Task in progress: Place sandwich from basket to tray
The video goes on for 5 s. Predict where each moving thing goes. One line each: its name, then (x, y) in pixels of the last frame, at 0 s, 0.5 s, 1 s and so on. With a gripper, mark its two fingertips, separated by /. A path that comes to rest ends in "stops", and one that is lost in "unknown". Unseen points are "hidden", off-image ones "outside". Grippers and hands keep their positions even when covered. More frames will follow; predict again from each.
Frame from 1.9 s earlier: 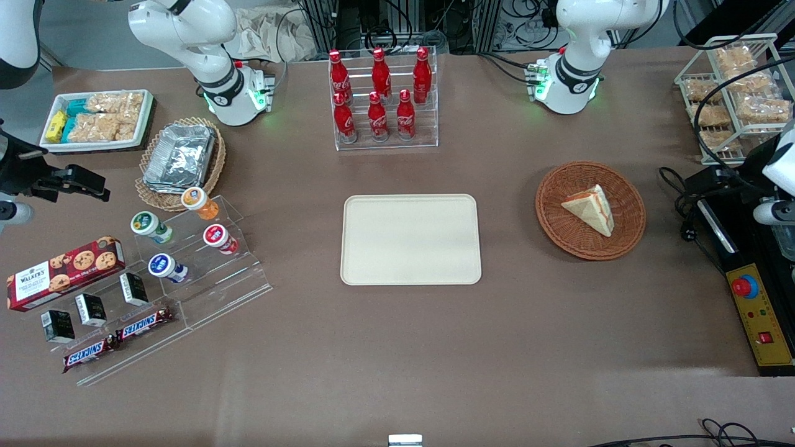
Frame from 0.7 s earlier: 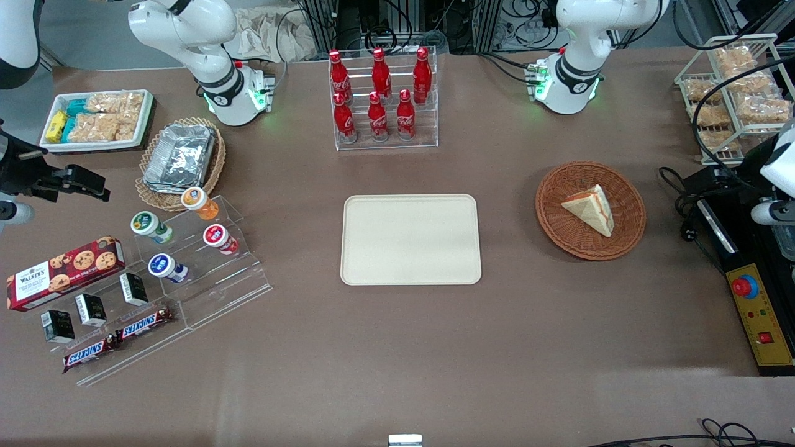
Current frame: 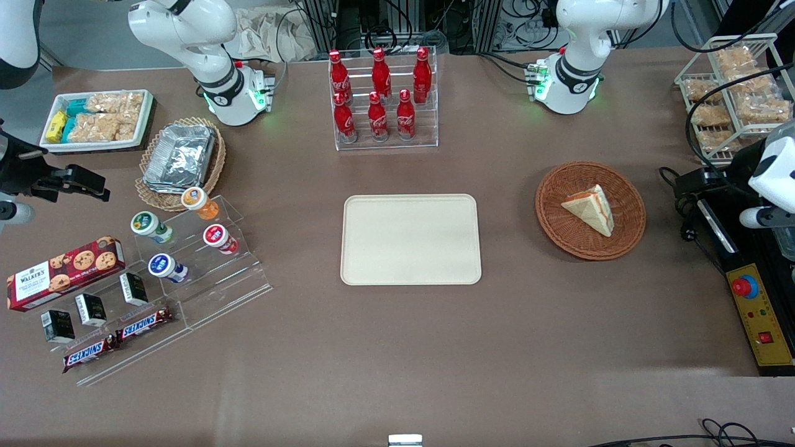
triangular sandwich: (591, 209) (591, 209) (591, 209) (591, 209) (591, 209) (591, 209) (591, 209) (599, 207) (622, 203) (646, 200) (624, 200)
gripper: (676, 194)/(724, 190) (670, 188)/(709, 180) (647, 188)/(674, 176) (630, 191)/(653, 173) (612, 208)/(629, 186) (587, 216)/(602, 194) (579, 215)/(593, 193) (577, 211)/(583, 201) (597, 202)/(603, 194) (633, 194)/(641, 186) (612, 192)/(622, 186)

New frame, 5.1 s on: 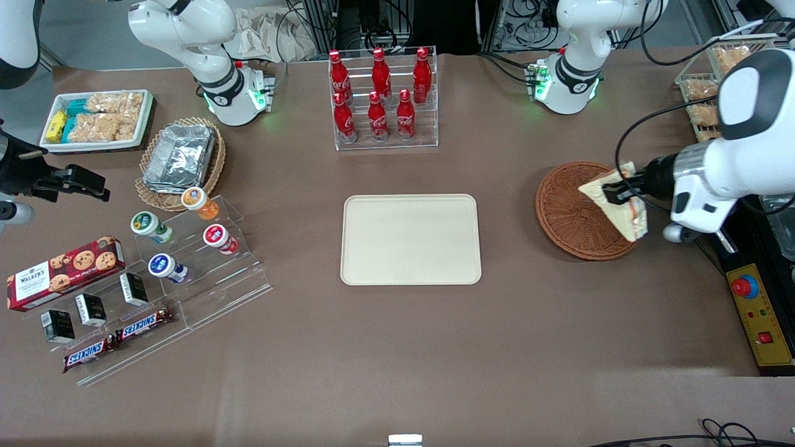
triangular sandwich: (619, 200) (555, 207) (507, 219) hidden hidden hidden hidden hidden hidden (461, 245) (461, 245)
gripper: (604, 192)/(614, 186) (542, 194)/(554, 191) (489, 208)/(501, 207) (472, 220)/(483, 219) (460, 231)/(470, 230) (456, 231)/(466, 231) (456, 231)/(466, 231) (450, 232)/(474, 230) (447, 234)/(480, 228) (471, 229)/(509, 220) (530, 232)/(572, 223)

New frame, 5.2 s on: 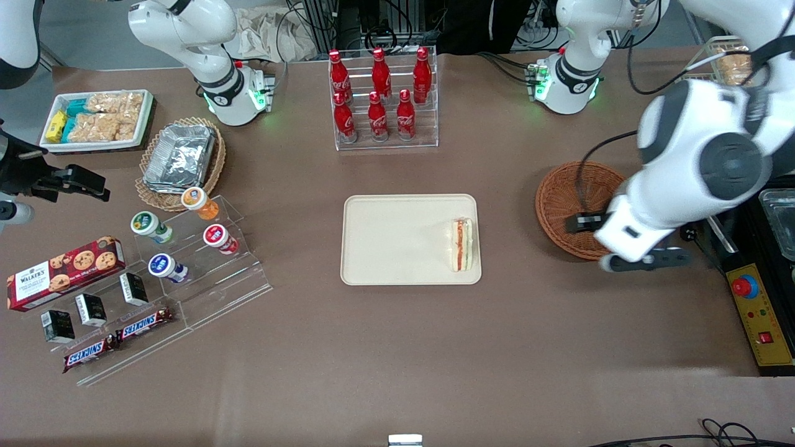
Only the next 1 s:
gripper: (574, 231)/(618, 226) (664, 223)/(714, 222) (703, 210)/(758, 210)

